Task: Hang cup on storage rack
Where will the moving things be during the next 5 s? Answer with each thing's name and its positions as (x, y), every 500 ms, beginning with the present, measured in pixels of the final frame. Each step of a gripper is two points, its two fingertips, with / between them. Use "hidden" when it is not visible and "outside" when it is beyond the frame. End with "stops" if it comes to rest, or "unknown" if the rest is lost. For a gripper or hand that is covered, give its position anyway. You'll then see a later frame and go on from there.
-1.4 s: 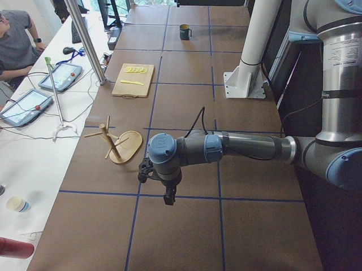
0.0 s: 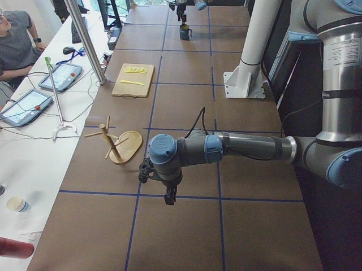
dark teal mug: (185, 32) (185, 32) (185, 32) (185, 32) (183, 35) (177, 44) (173, 53) (179, 63) (184, 73) (186, 77) (186, 77)
right gripper: (184, 25)/(183, 23) (184, 28)/(184, 25) (184, 29)/(184, 27) (184, 29)/(183, 27) (182, 32)/(181, 30) (177, 40)/(176, 38) (173, 49)/(173, 46) (178, 59)/(178, 56) (184, 69)/(184, 66) (182, 67)/(182, 64) (174, 56)/(175, 53)

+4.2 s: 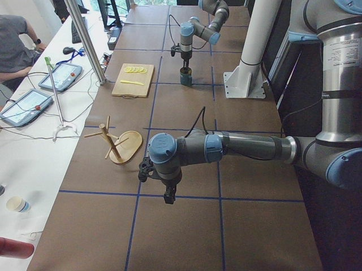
left gripper: (169, 204)/(170, 200) (169, 203)/(170, 200) (167, 202)/(168, 199) (160, 198)/(162, 194) (154, 193)/(156, 190) (150, 189)/(152, 186) (149, 175)/(150, 171) (149, 143)/(149, 139) (149, 115)/(148, 110) (153, 101)/(152, 96) (163, 97)/(163, 93)
right gripper: (186, 73)/(186, 70) (179, 62)/(179, 60) (174, 55)/(174, 53) outside outside outside outside outside outside outside outside

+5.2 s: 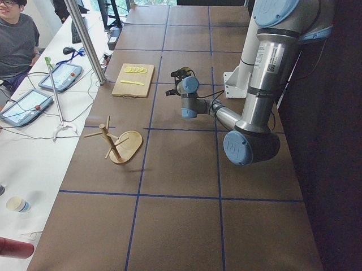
dark teal mug: (186, 77) (186, 77) (186, 77) (186, 76) (183, 72) (180, 68) (169, 63) (153, 58) (139, 64) (125, 75) (110, 85)
left gripper: (166, 95)/(166, 92) (175, 90)/(174, 86) (183, 85)/(182, 81) (189, 80)/(189, 75) (187, 76)/(187, 72) (185, 71)/(184, 68) (174, 65)/(174, 63) (159, 58)/(159, 56) (145, 63)/(145, 61) (131, 74)/(132, 72) (118, 84)/(118, 82)

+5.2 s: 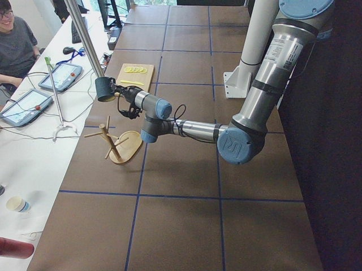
dark teal mug: (105, 89) (104, 98) (105, 107) (107, 115) (109, 119) (110, 121) stops
left gripper: (113, 88)/(113, 86) (111, 97)/(112, 95) (112, 107)/(113, 105) (114, 115)/(115, 113) (116, 119)/(117, 117) (116, 121)/(118, 117) (118, 121)/(122, 115) (126, 118)/(130, 114) (135, 116)/(138, 112) (142, 117)/(146, 114) (149, 121)/(154, 117)

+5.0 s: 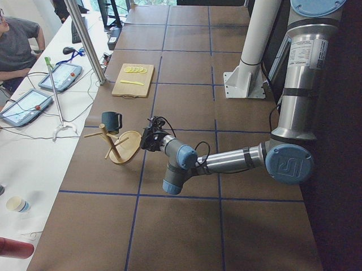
left gripper: (150, 121)/(155, 117) (127, 159)/(127, 153) (108, 189)/(106, 185) (97, 213)/(96, 209) (119, 212)/(118, 209) (141, 211)/(141, 208) (155, 207)/(155, 204) (156, 199)/(157, 196) (159, 198)/(160, 196) (163, 201)/(164, 198) (167, 203)/(168, 201)

